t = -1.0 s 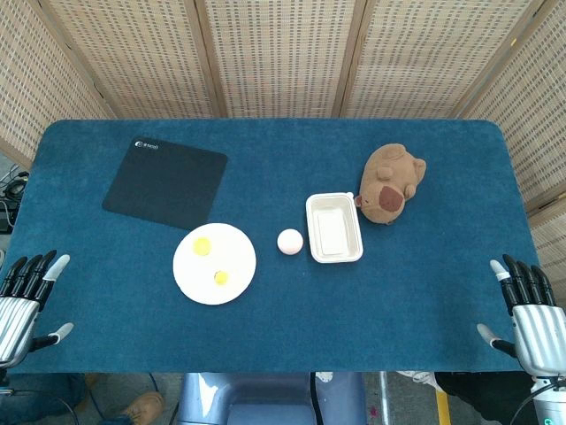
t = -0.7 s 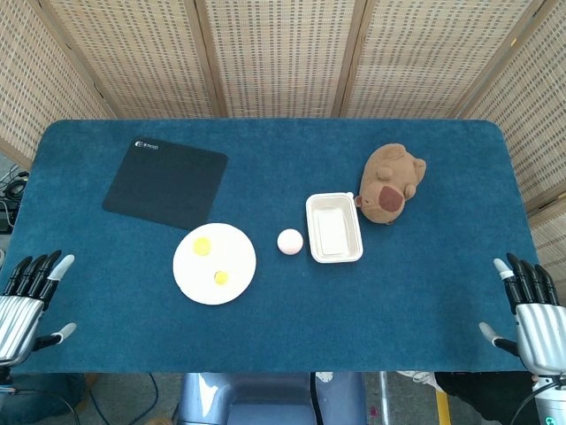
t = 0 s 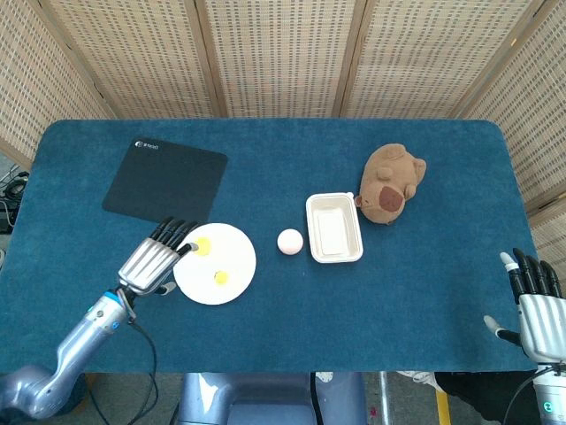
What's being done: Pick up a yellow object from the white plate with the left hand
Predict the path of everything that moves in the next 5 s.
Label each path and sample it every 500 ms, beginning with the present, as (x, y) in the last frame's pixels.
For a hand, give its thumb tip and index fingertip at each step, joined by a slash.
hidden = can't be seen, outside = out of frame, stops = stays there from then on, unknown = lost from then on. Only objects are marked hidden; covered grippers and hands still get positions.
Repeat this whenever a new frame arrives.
small yellow cap: (221, 277) (221, 277) (221, 277) (221, 277) (221, 274) (215, 263) (200, 246) stops
left robot hand: (174, 284)/(196, 247) (208, 282)/(226, 259) (210, 287)/(225, 267) (214, 285)/(227, 266) (217, 282)/(226, 267) (211, 271)/(220, 257) (197, 254)/(205, 238) (196, 253)/(204, 237) (195, 258)/(212, 220) (146, 251)/(155, 187) (63, 293)/(44, 224)

